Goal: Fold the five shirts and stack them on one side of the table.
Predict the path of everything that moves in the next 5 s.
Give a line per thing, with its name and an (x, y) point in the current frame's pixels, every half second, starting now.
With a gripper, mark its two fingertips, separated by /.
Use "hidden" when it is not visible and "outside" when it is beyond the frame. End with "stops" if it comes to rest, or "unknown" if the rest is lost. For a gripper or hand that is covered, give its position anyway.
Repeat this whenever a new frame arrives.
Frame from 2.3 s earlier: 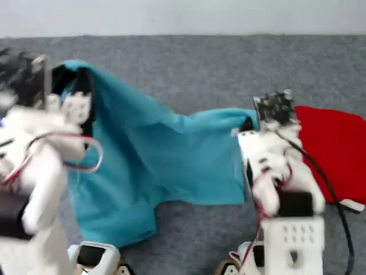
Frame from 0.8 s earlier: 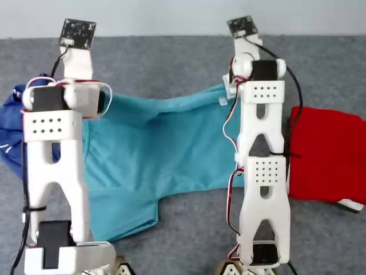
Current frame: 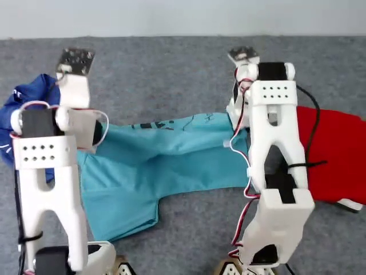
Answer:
teal T-shirt: (150, 168) (151, 169) (151, 170) (151, 171) (151, 172) (151, 172) (151, 172) (151, 172) (152, 172) (153, 172) (160, 171)
left gripper: (81, 135)/(88, 136) (87, 161)/(93, 163) (89, 177)/(95, 178) (88, 187)/(94, 189) (87, 195)/(93, 197) (87, 197)/(93, 199) (87, 197)/(101, 198) (87, 191)/(106, 192) (87, 188)/(106, 189) (87, 188)/(106, 189) (89, 192)/(107, 193)
right gripper: (236, 125)/(242, 124) (236, 143)/(243, 142) (235, 156)/(242, 155) (235, 165)/(242, 165) (237, 171)/(244, 171) (240, 176)/(246, 175) (242, 178)/(252, 176) (244, 163)/(261, 162) (241, 156)/(261, 155) (235, 160)/(253, 158) (242, 157)/(258, 156)

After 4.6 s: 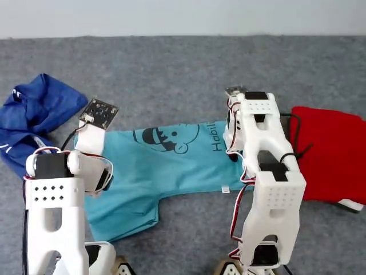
teal T-shirt: (153, 172) (162, 170) (170, 168) stops
left gripper: (87, 188)/(106, 189) (89, 193)/(107, 194) (91, 198)/(109, 199) (98, 209)/(113, 217) (112, 214)/(123, 224) (115, 211)/(125, 220) (117, 212)/(127, 222) (119, 214)/(128, 224) (120, 216)/(129, 227) stops
right gripper: (234, 160)/(252, 159) (244, 156)/(260, 156) (254, 151)/(269, 152) (259, 140)/(276, 142) (259, 142)/(277, 144) (257, 151)/(278, 154) (257, 155)/(278, 157) stops

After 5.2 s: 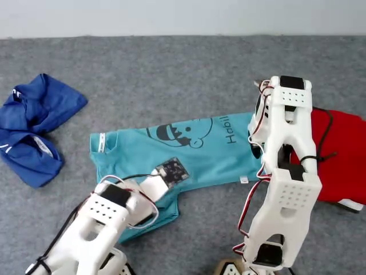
left gripper: (122, 217)/(130, 227) (120, 217)/(129, 227) (121, 223)/(126, 227) (121, 222)/(126, 226) (122, 215)/(127, 218) (120, 190)/(126, 193) (122, 173)/(128, 176) (127, 166)/(133, 170) (132, 160)/(138, 163) (132, 152)/(140, 155) (132, 147)/(141, 150)
right gripper: (257, 158)/(278, 160) (257, 158)/(278, 160) (257, 158)/(278, 160) (257, 158)/(278, 160) (256, 161)/(278, 163) (255, 167)/(278, 169) (255, 172)/(278, 173) (255, 174)/(279, 175) stops

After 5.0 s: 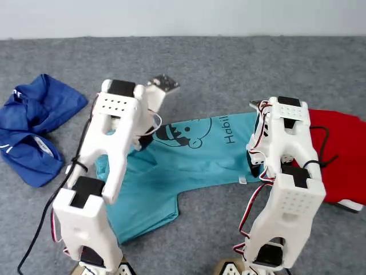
left gripper: (132, 147)/(141, 150) (134, 159)/(141, 163) (135, 150)/(144, 156) (113, 140)/(126, 144) (64, 168)/(79, 170) (44, 199)/(59, 200) (49, 210)/(63, 211) (53, 208)/(66, 209) (64, 207)/(78, 209) (100, 210)/(114, 214) (120, 219)/(131, 227)
right gripper: (255, 176)/(279, 177) (255, 176)/(279, 177) (251, 178)/(275, 177) (230, 174)/(254, 169) (184, 175)/(206, 163) (151, 173)/(170, 160) (137, 166)/(156, 154) (147, 154)/(167, 144) (165, 150)/(185, 140) (201, 155)/(223, 147) (209, 154)/(231, 146)

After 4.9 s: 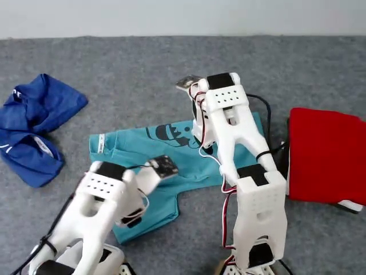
teal T-shirt: (170, 167) (170, 167) (170, 167) (170, 167) (170, 167) (170, 167) (170, 167) (172, 164) (176, 159) (178, 156) (179, 155)
left gripper: (119, 219)/(131, 227) (122, 220)/(133, 227) (123, 219)/(135, 225) (101, 215)/(116, 222) (120, 229)/(132, 238) (122, 229)/(132, 237) (125, 228)/(132, 235) (128, 213)/(134, 219) (126, 188)/(132, 193) (124, 173)/(130, 177) (123, 163)/(129, 167)
right gripper: (209, 154)/(231, 146) (209, 154)/(231, 146) (209, 154)/(231, 146) (209, 154)/(231, 146) (209, 154)/(231, 146) (209, 154)/(231, 146) (209, 154)/(231, 146) (209, 154)/(231, 146) (213, 170)/(236, 159) (214, 175)/(237, 163) (214, 176)/(237, 164)

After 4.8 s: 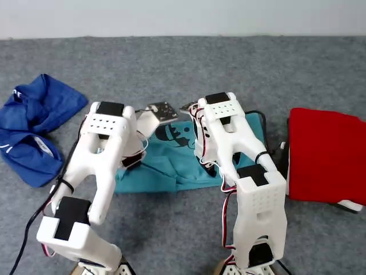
teal T-shirt: (178, 155) (179, 154) (179, 154) (179, 155) (179, 155) (179, 155) (179, 155) (178, 155) (172, 155) (150, 157) (139, 156)
left gripper: (123, 166)/(129, 170) (124, 159)/(130, 163) (122, 158)/(129, 164) (112, 147)/(124, 152) (101, 136)/(118, 140) (92, 138)/(114, 140) (89, 154)/(114, 152) (89, 156)/(114, 155) (83, 157)/(108, 155) (63, 161)/(87, 156) (54, 166)/(78, 160)
right gripper: (214, 176)/(237, 164) (214, 176)/(237, 164) (214, 176)/(237, 164) (226, 170)/(252, 164) (239, 165)/(267, 163) (247, 162)/(274, 162) (248, 162)/(265, 161) (247, 158)/(254, 158) (230, 151)/(236, 149) (170, 154)/(175, 150) (130, 162)/(135, 157)

